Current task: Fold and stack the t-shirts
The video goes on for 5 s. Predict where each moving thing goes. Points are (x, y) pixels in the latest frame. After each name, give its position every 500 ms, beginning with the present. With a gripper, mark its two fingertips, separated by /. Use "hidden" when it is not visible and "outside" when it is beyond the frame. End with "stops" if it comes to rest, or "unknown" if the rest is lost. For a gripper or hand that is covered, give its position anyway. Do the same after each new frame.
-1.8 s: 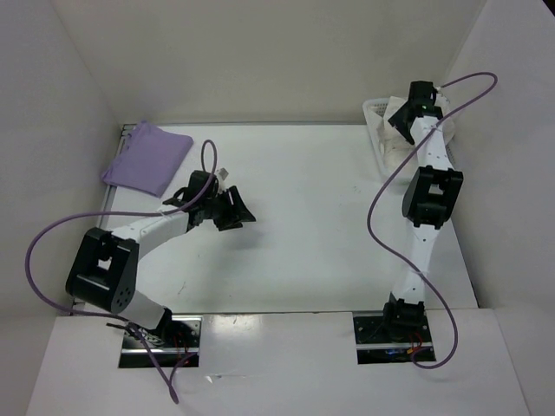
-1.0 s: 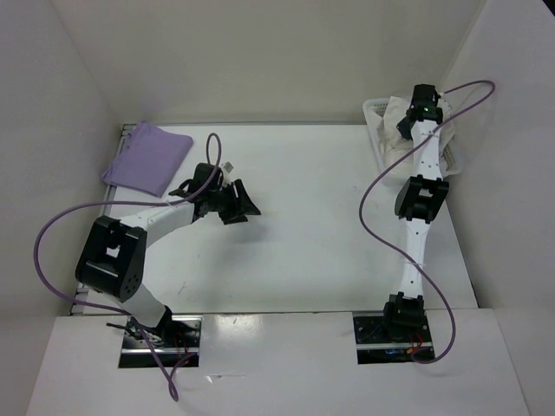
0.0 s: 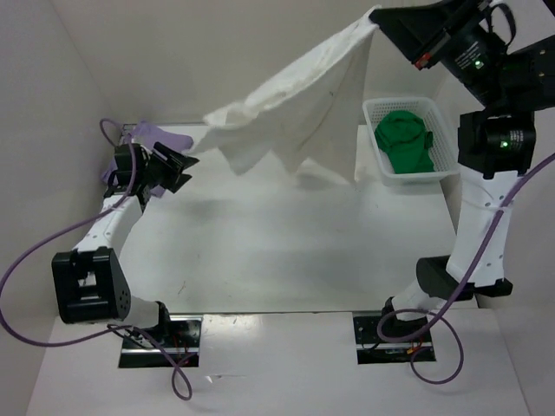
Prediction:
white t-shirt: (302, 114) (293, 196) (293, 234) (293, 234) (293, 234) (287, 229) (267, 223) (258, 222) (258, 223) (256, 218) (256, 162)
robot's left gripper: (192, 175)/(198, 161) (191, 203)/(200, 190) (194, 234)/(208, 223) (195, 269)/(202, 260) (201, 282)/(205, 270) (199, 258)/(199, 258) (177, 187)/(177, 187) (180, 187)/(180, 187) (183, 194)/(183, 194) (184, 194)/(184, 194) (144, 107)/(144, 107)
robot's right gripper: (367, 10)/(367, 10) (331, 175)/(331, 175) (349, 174)/(358, 182) (352, 213)/(352, 213) (347, 211)/(348, 211) (345, 208)/(352, 214) (337, 223)/(338, 223) (296, 259)/(313, 259) (307, 267)/(320, 267) (311, 256)/(311, 256) (316, 108)/(316, 108)

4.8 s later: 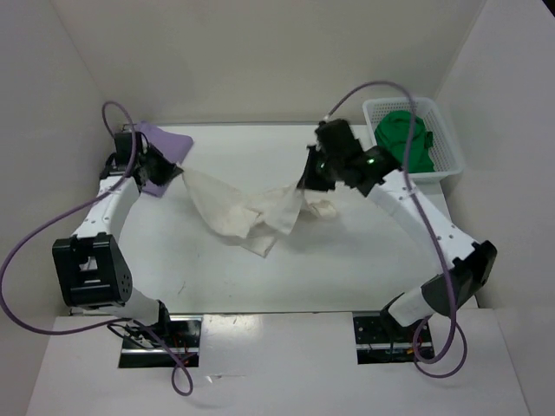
white t-shirt: (251, 211) (264, 88) (263, 140) (255, 108) (255, 115) (253, 156) (257, 179) (278, 136) (285, 119) (256, 178) (263, 158)
robot's left gripper: (180, 170)/(180, 170) (76, 49)/(76, 49) (125, 98)/(125, 98) (148, 68)/(148, 68) (123, 63)/(123, 63) (164, 187)/(164, 187) (173, 227)/(173, 227) (140, 85)/(140, 85) (114, 41)/(114, 41) (164, 101)/(164, 101) (126, 30)/(126, 30)
robot's right gripper: (299, 186)/(299, 186) (417, 21)/(417, 21) (346, 63)/(346, 63) (362, 34)/(362, 34) (364, 43)/(364, 43) (351, 199)/(351, 199) (355, 240)/(355, 240) (392, 56)/(392, 56) outside (350, 57)/(350, 57) outside

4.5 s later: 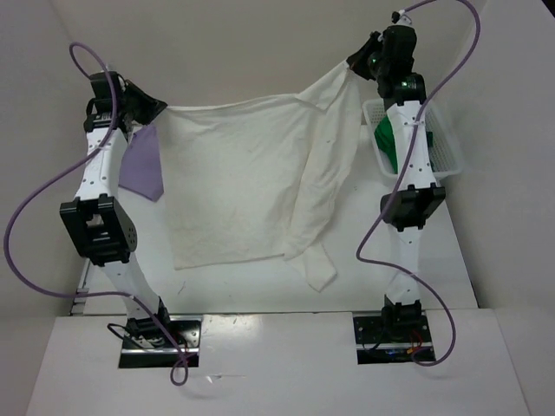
white t-shirt: (256, 178) (263, 158) (269, 147) (268, 179) (274, 196) (274, 195) (276, 183) stops
robot's left gripper: (164, 103)/(164, 103) (128, 31)/(128, 31) (167, 154)/(167, 154) (172, 209)/(172, 209) (173, 225)/(173, 225) (174, 221)/(174, 221) (179, 197)/(179, 197) (184, 193)/(184, 193) (175, 192)/(185, 182) (168, 221)/(173, 215) (174, 218)/(178, 212)
robot's right gripper: (350, 56)/(350, 56) outside (357, 155)/(357, 155) (352, 236)/(352, 236) (349, 276)/(349, 276) (351, 247)/(351, 247) (361, 198)/(361, 198) (360, 187)/(360, 187) (359, 178)/(365, 183) (362, 213)/(362, 213) (357, 217)/(362, 222)

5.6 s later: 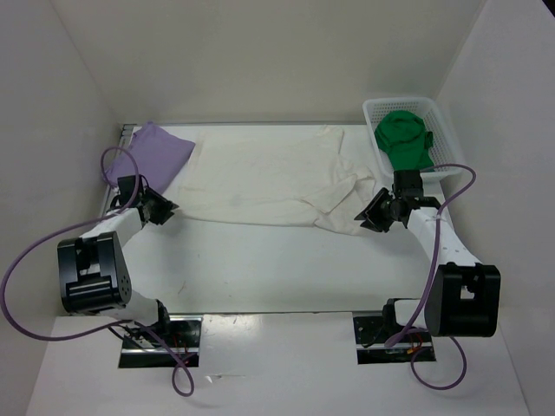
white t-shirt: (274, 180) (274, 180) (273, 181) (273, 185) (276, 193) (278, 201) stops
robot's left gripper: (173, 212)/(176, 206) (180, 210)/(180, 210) (176, 222)/(176, 222) (176, 225)/(176, 225) (176, 234)/(176, 234) (170, 254)/(184, 231) (216, 221)/(216, 221) (236, 229)/(236, 229) (229, 238)/(229, 238) stops
robot's right gripper: (356, 218)/(361, 223) (358, 218)/(366, 226) (367, 226)/(376, 232) (376, 231)/(376, 231) (392, 225)/(392, 225) (389, 222)/(401, 230) (330, 222)/(336, 226) (336, 230)/(342, 234) (333, 232)/(337, 235) (328, 217)/(328, 217) (309, 189)/(311, 191)

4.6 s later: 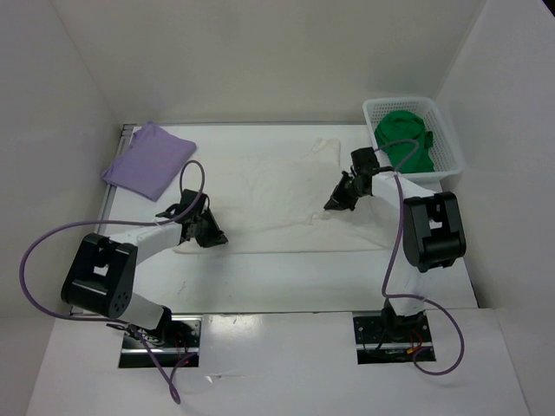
white t-shirt: (279, 204) (279, 204) (279, 204) (279, 204) (279, 204) (279, 204) (276, 217) (274, 224) stops
robot's left gripper: (225, 240)/(226, 240) (225, 236)/(226, 236) (240, 224)/(241, 224) (244, 239)/(245, 239) (243, 236)/(244, 236) (251, 245)/(252, 244) (241, 271)/(244, 269) (220, 196)/(220, 196) (224, 204)/(224, 203) (222, 207)/(223, 206) (219, 199)/(220, 199)
robot's right gripper: (325, 208)/(325, 208) (305, 187)/(311, 191) (317, 196)/(317, 196) (302, 202)/(303, 202) (308, 207)/(308, 207) (321, 238)/(321, 238) (314, 262)/(314, 262) (327, 178)/(327, 178) (331, 164)/(338, 168) (318, 154)/(332, 160) (320, 160)/(329, 164)

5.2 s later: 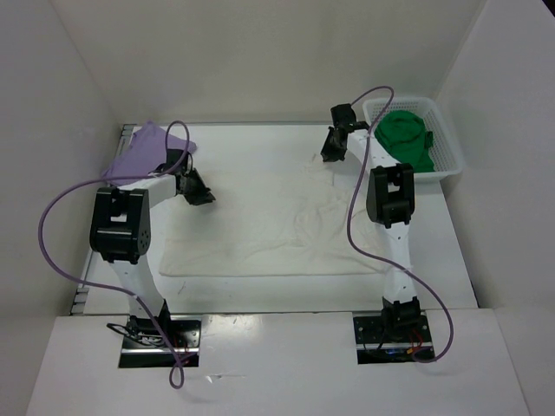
robot's left gripper: (212, 200)/(213, 199) (196, 202)/(197, 201) (190, 203)/(191, 202) (188, 202)/(189, 200) (188, 204)/(189, 202) (188, 204)/(190, 202) (188, 204)/(190, 202) (187, 205)/(189, 203) (185, 205)/(187, 202) (182, 193)/(184, 191) (178, 181)/(180, 178)
robot's right gripper: (324, 160)/(324, 160) (326, 154)/(326, 154) (312, 171)/(312, 171) (307, 197)/(309, 198) (307, 147)/(321, 152) (322, 157)/(327, 158) (329, 171)/(329, 171) (323, 224)/(332, 227) (330, 189)/(344, 194) (311, 207)/(328, 207) (318, 206)/(330, 206)

